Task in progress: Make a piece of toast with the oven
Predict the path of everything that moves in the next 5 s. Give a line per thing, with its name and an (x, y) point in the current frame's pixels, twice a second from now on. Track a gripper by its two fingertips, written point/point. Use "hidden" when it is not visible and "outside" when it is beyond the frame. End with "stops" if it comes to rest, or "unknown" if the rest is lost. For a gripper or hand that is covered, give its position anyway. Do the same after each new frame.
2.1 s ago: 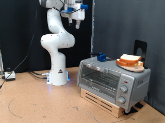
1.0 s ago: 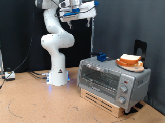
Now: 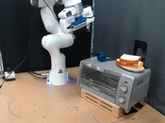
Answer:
glass oven door with gray handle: (98, 81) (98, 81) (98, 81) (98, 81) (98, 81) (98, 81) (97, 82) (96, 83) (93, 86) (91, 92) (88, 99)
gripper: (76, 37)/(87, 32) (76, 41)/(86, 34) (78, 48)/(88, 42) (79, 51)/(88, 44) (80, 62)/(89, 55) (80, 69)/(89, 63) (80, 72)/(89, 65) (74, 74)/(84, 68) (68, 78)/(79, 72) (61, 84)/(74, 79) (60, 91)/(73, 86)

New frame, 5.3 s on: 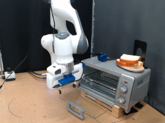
gripper: (61, 93)/(74, 87) (50, 97)/(65, 94) (55, 94)/(69, 87) (62, 80)/(73, 70) (63, 69)/(74, 59) (82, 58)/(84, 48) (89, 51)/(85, 43) (99, 41)/(91, 37) (105, 36)/(96, 34) (105, 38)/(96, 36) (105, 42)/(96, 39)

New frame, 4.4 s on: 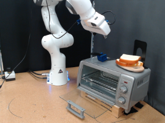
gripper: (105, 38)/(95, 35) (105, 41)/(96, 39) (103, 47)/(95, 43) (104, 53)/(96, 50) (104, 57)/(96, 53) (106, 58)/(97, 54) (107, 58)/(98, 54) (105, 57)/(99, 55) (104, 57)/(99, 55) (104, 58)/(99, 56) (106, 59)/(98, 55)

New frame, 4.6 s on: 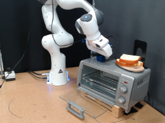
black-handled fork with blue grip block: (101, 57) (101, 58) (101, 58) (101, 58) (101, 58) (102, 50) (100, 50) (90, 50) (79, 50) (80, 51) (80, 53)
gripper: (105, 58)/(99, 55) (106, 59)/(97, 56) (106, 59)/(97, 56) (105, 59)/(98, 56) (103, 59)/(99, 57) (105, 52)/(101, 51) (104, 50)/(99, 49) (92, 55)/(88, 55) (81, 52)/(78, 52) (81, 54)/(80, 54) (81, 55)/(80, 55)

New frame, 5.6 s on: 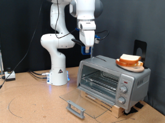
black-handled fork with blue grip block: (86, 50) (90, 51) (96, 53) (101, 54) (104, 54) (106, 53) (108, 53) (110, 54) (113, 55) (116, 56) (118, 56)
slice of white bread: (130, 59) (130, 59) (130, 59) (130, 59) (131, 58) (131, 58) (130, 58) (130, 58) (131, 58) (131, 58) (132, 56)
gripper: (86, 52)/(85, 50) (91, 53)/(89, 51) (97, 56)/(95, 54) (102, 58)/(100, 56) (105, 56)/(103, 54) (107, 56)/(104, 54) (109, 56)/(106, 54) (112, 57)/(108, 55) (114, 58)/(111, 55) (117, 59)/(114, 57) (118, 60)/(116, 58)

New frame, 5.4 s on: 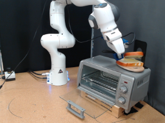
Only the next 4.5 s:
black-handled fork with blue grip block: (119, 55) (116, 55) (114, 55) (112, 55) (111, 55) (111, 55) stops
slice of white bread: (133, 55) (131, 55) (129, 55) (127, 56) (126, 57) (126, 57) (126, 57) (126, 57) (126, 57) (127, 56)
gripper: (119, 57)/(117, 55) (118, 54)/(116, 52) (114, 56)/(111, 54) (112, 57)/(110, 54) (112, 57)/(109, 55) (111, 57)/(108, 55) (110, 57)/(107, 54) (111, 57)/(108, 54) (112, 57)/(109, 54) (112, 56)/(109, 53)

